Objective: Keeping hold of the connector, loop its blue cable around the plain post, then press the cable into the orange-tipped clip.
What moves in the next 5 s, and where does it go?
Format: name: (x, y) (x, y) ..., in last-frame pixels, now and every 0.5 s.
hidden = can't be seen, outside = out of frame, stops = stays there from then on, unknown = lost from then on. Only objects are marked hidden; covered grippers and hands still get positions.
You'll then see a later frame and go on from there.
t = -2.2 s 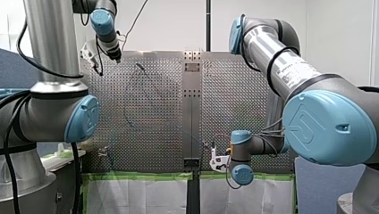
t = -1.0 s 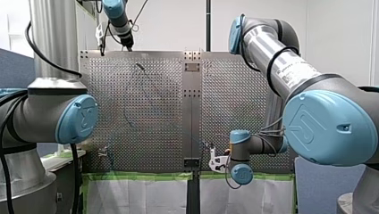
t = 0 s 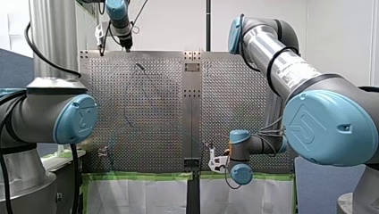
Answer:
robot's left gripper: (127, 47) (145, 47) (158, 58) (159, 69) (153, 74) (148, 84) (148, 85) (149, 92) (148, 92) (149, 104) (154, 116)

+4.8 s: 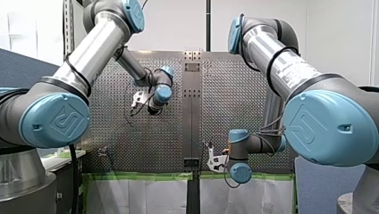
robot's left gripper: (152, 111) (157, 120) (162, 120) (166, 129) (171, 140) (179, 147) (183, 149) (186, 149) (188, 152) (191, 151) (191, 150)

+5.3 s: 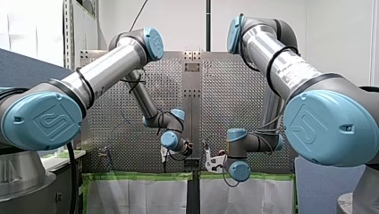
robot's left gripper: (190, 151) (191, 151) (191, 151) (193, 150) (195, 150) (197, 154) (197, 150) (196, 147) (195, 146) stops
robot's right gripper: (224, 156) (224, 156) (225, 156) (226, 155) (228, 155) (233, 156) (234, 154) (236, 156) stops

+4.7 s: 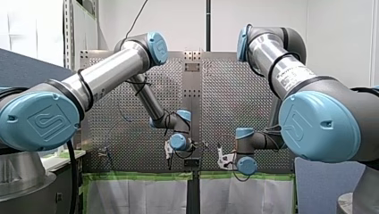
robot's left gripper: (193, 147) (192, 147) (191, 148) (189, 150) (195, 147) (201, 144) (201, 145) (201, 145) (201, 145) (203, 147) (201, 149)

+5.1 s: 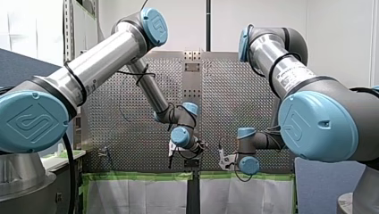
robot's left gripper: (201, 149) (200, 149) (199, 149) (198, 149) (197, 149) (198, 148) (198, 148) (198, 149) (191, 151) (187, 156) (189, 156)
robot's right gripper: (238, 157) (236, 160) (238, 170) (240, 170) (233, 169) (232, 168) (231, 169) (231, 169) (231, 170) (228, 170) (227, 170)

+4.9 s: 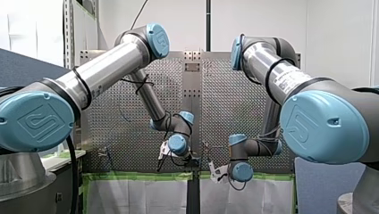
robot's left gripper: (189, 157) (191, 158) (188, 157) (190, 161) (190, 161) (191, 160) (191, 160) (188, 162) (190, 156) (190, 150) (192, 141)

